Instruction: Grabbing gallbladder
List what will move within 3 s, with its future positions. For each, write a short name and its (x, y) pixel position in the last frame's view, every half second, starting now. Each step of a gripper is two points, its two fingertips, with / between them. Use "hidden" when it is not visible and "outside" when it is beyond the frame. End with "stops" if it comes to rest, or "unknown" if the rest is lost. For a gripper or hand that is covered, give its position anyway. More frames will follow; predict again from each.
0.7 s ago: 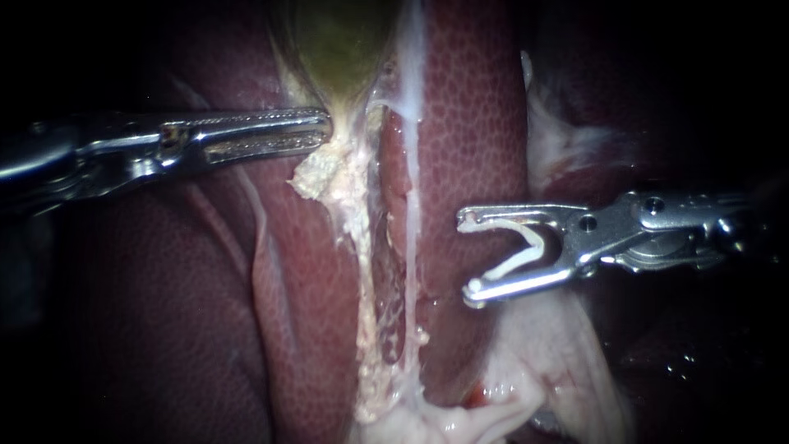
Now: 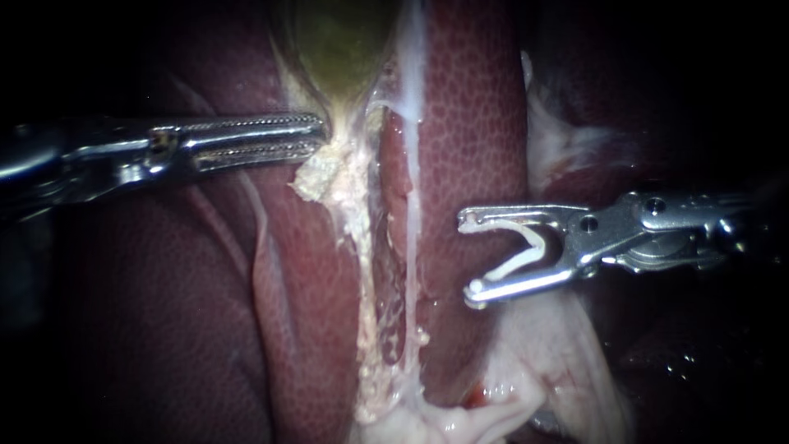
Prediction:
left gripper: (323, 121)/(323, 143) (272, 112)/(287, 166) (297, 131)/(315, 193) (323, 136)/(339, 192) (330, 150)/(340, 186) (333, 169)/(337, 181) (286, 128)/(290, 139)

